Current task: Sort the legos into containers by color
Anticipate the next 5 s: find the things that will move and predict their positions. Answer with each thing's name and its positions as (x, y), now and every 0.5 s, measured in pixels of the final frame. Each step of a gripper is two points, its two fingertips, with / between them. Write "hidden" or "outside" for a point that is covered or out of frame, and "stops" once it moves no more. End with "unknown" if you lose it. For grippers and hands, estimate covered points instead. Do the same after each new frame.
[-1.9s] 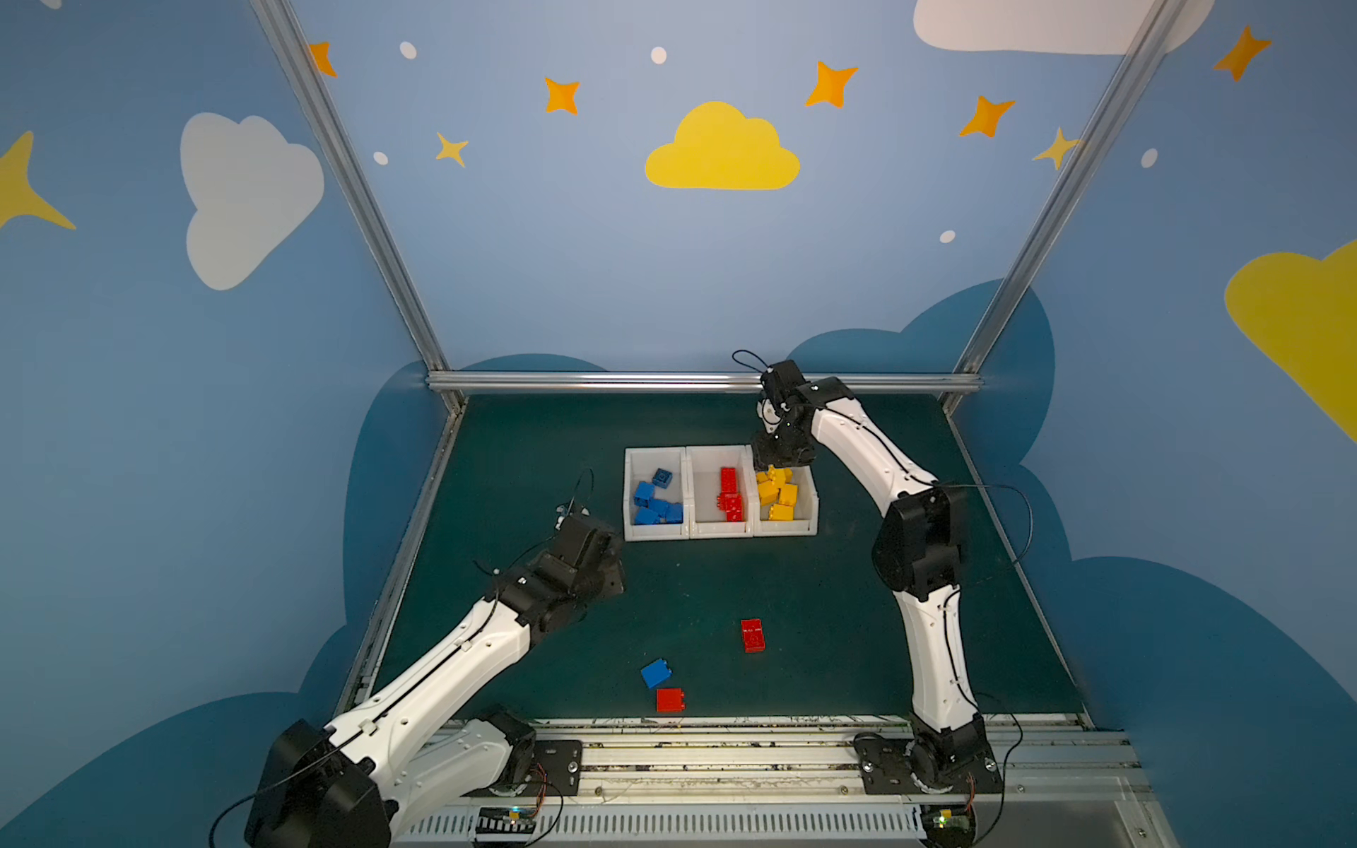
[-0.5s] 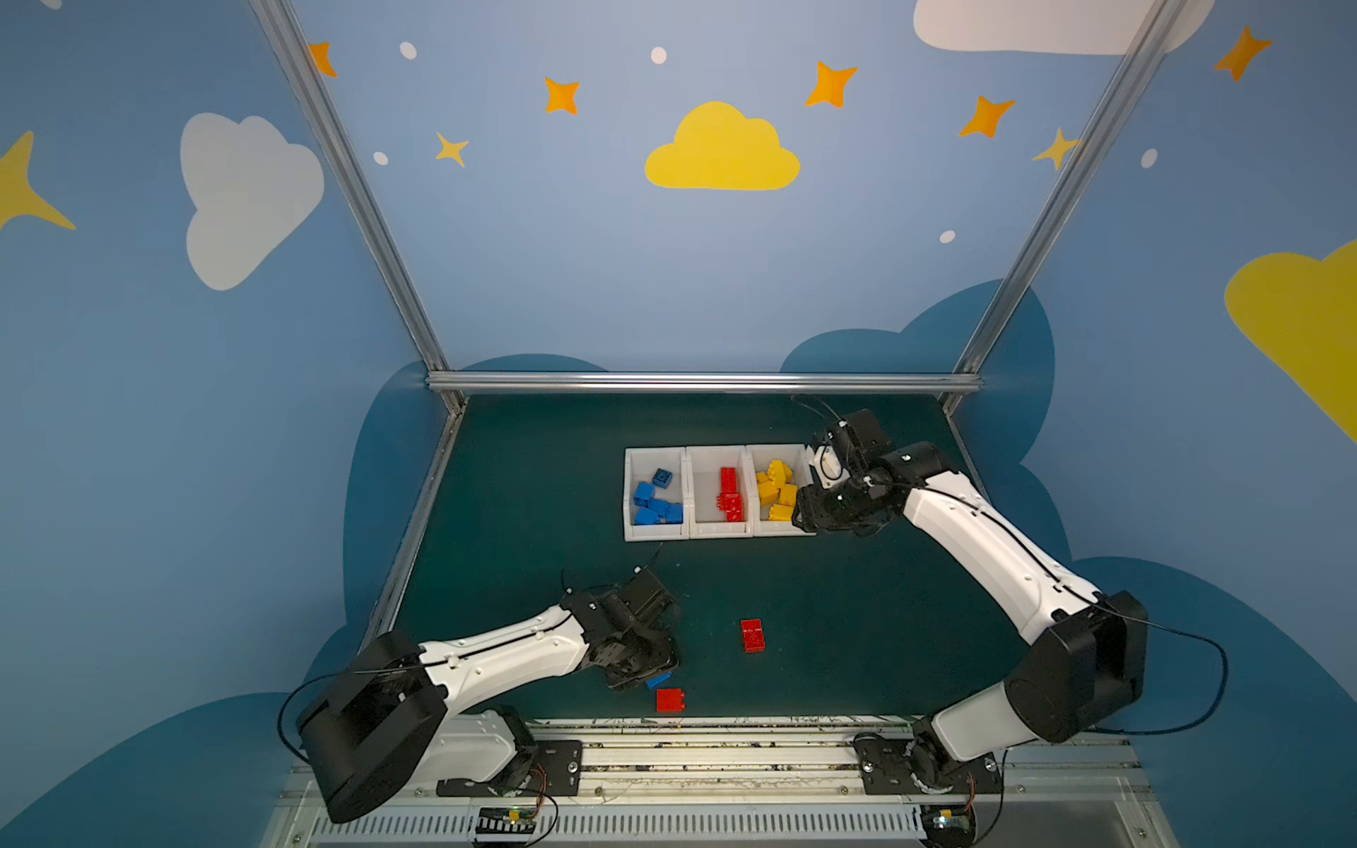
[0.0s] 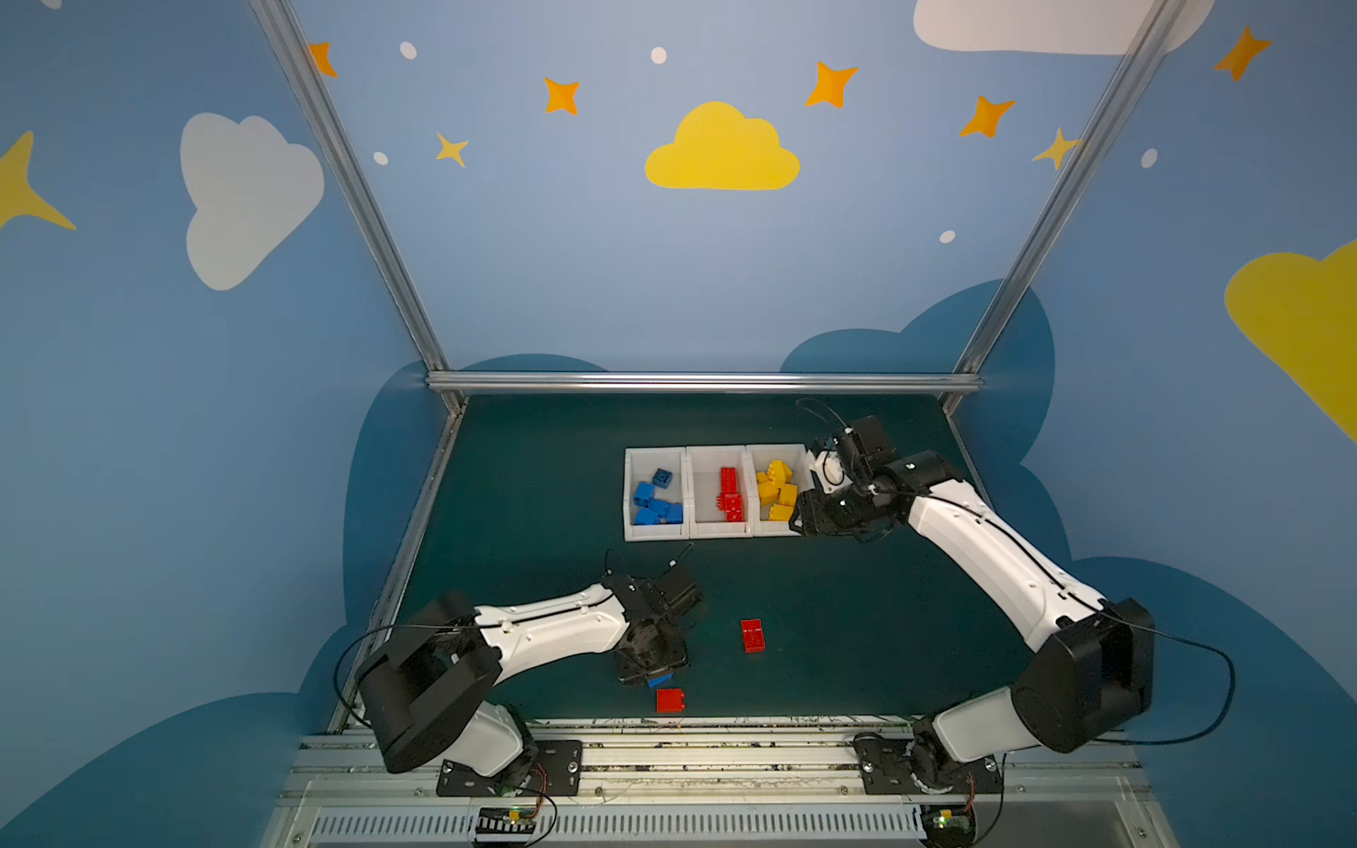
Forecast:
blue lego brick: (657, 674) (662, 676) hidden hidden hidden (649, 494) stops
red rectangular lego brick: (753, 634) (753, 634) (753, 634) (753, 634) (753, 634) (753, 634) (753, 634) (753, 634) (753, 634) (755, 637) (735, 565)
robot's left gripper: (646, 679)/(679, 668) (650, 679)/(672, 674) (672, 623)/(693, 620) (669, 493)/(688, 488) (646, 485)/(670, 477) (638, 490)/(666, 480) (621, 497)/(650, 485) (607, 523)/(637, 511) (594, 561)/(624, 546) (593, 566)/(623, 550) (588, 574)/(618, 558)
robot's right gripper: (791, 525)/(820, 525) (795, 526)/(822, 527) (797, 525)/(824, 527) (804, 527)/(831, 530) (804, 530)/(833, 534) (794, 540)/(823, 541) (771, 592)/(800, 590) (756, 610)/(785, 606) (742, 632)/(768, 627) (743, 643)/(759, 639) (729, 599)/(744, 595)

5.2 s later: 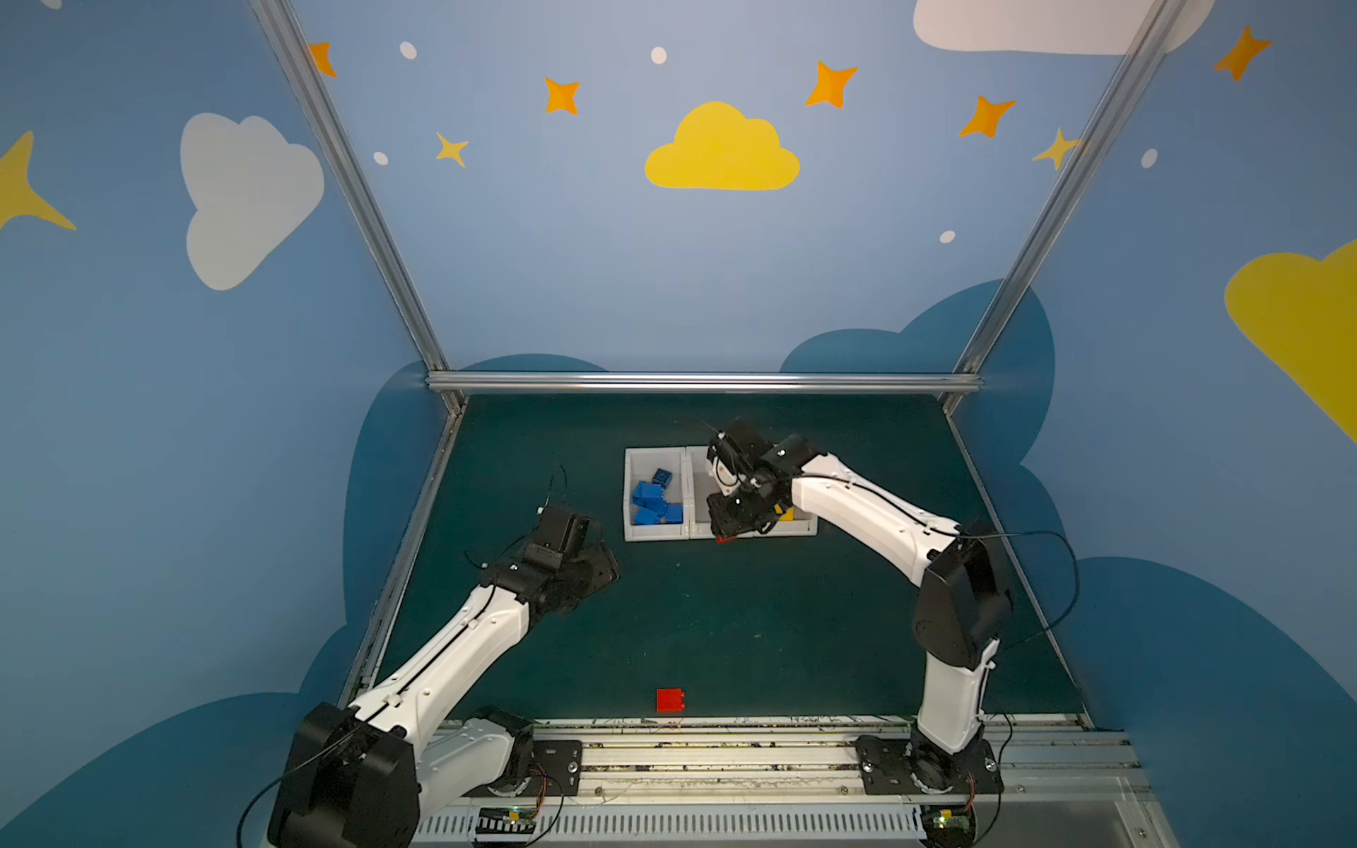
red rectangular lego brick: (725, 528) (715, 496) (709, 499) (704, 502) (704, 502) (704, 502) (704, 502) (704, 502) hidden (704, 502) (705, 504)
robot's left gripper: (586, 579)/(616, 563) (584, 587)/(613, 570) (584, 588)/(613, 570) (602, 599)/(634, 587) (637, 671)/(674, 666) (654, 703)/(690, 700) (659, 705)/(682, 703) (680, 653)/(702, 652) (705, 498)/(725, 497) (706, 473)/(725, 472) (706, 477)/(731, 475)
robot's right gripper: (714, 531)/(728, 528) (704, 496)/(720, 493) (703, 493)/(728, 489) (720, 490)/(747, 487) (770, 520)/(797, 519) (790, 525)/(817, 527) (790, 524)/(816, 526) (790, 527)/(816, 530) (799, 526)/(825, 529) (808, 537)/(836, 541) (810, 540)/(839, 544)

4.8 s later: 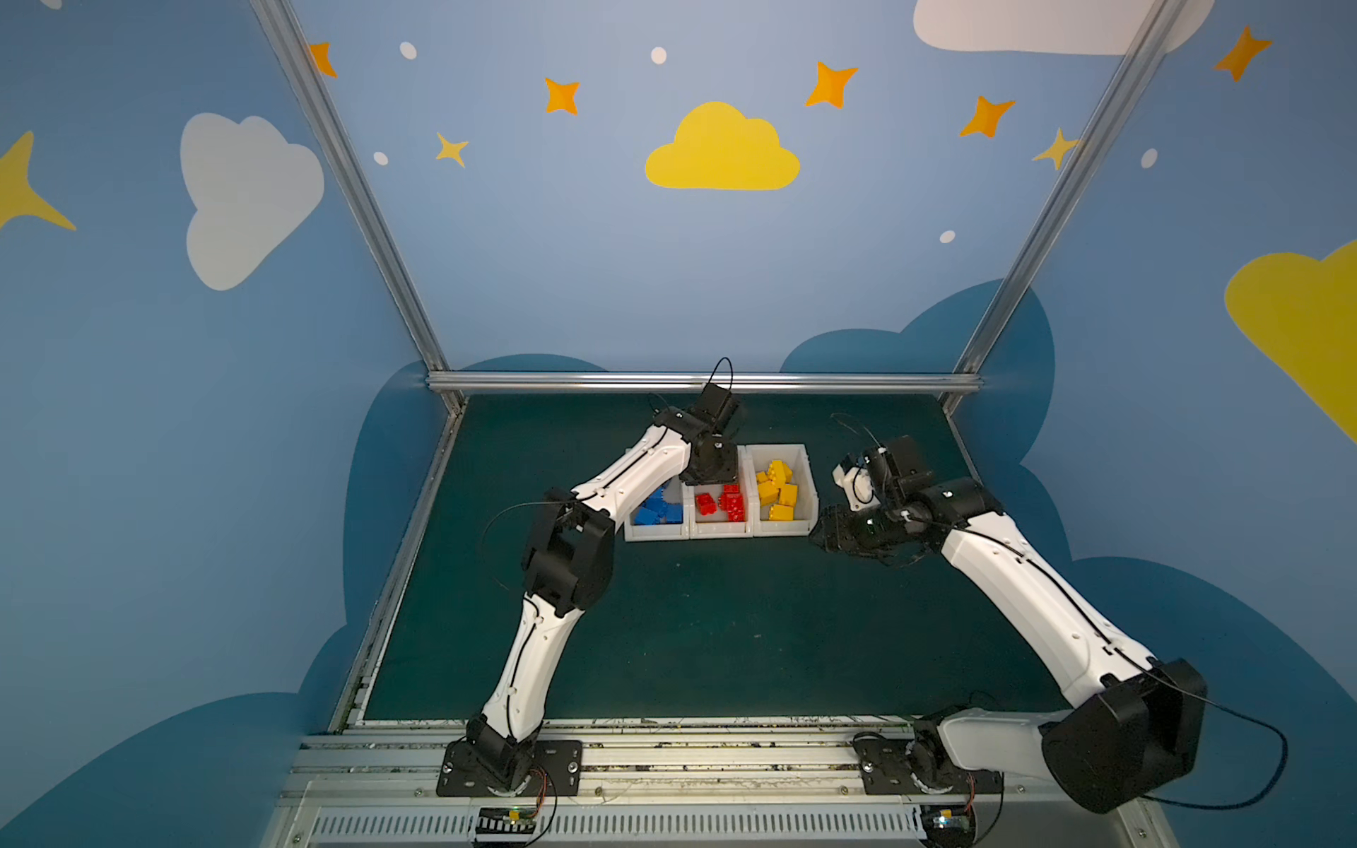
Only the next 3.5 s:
robot's left gripper: (707, 476)/(731, 474) (694, 467)/(721, 465) (630, 484)/(662, 485) (521, 512)/(579, 505) (512, 529)/(563, 525) (517, 521)/(567, 519) stops
robot's right gripper: (810, 540)/(838, 544) (811, 540)/(839, 544) (826, 535)/(855, 539) (883, 504)/(928, 511) (876, 529)/(927, 539) (864, 518)/(911, 525) stops

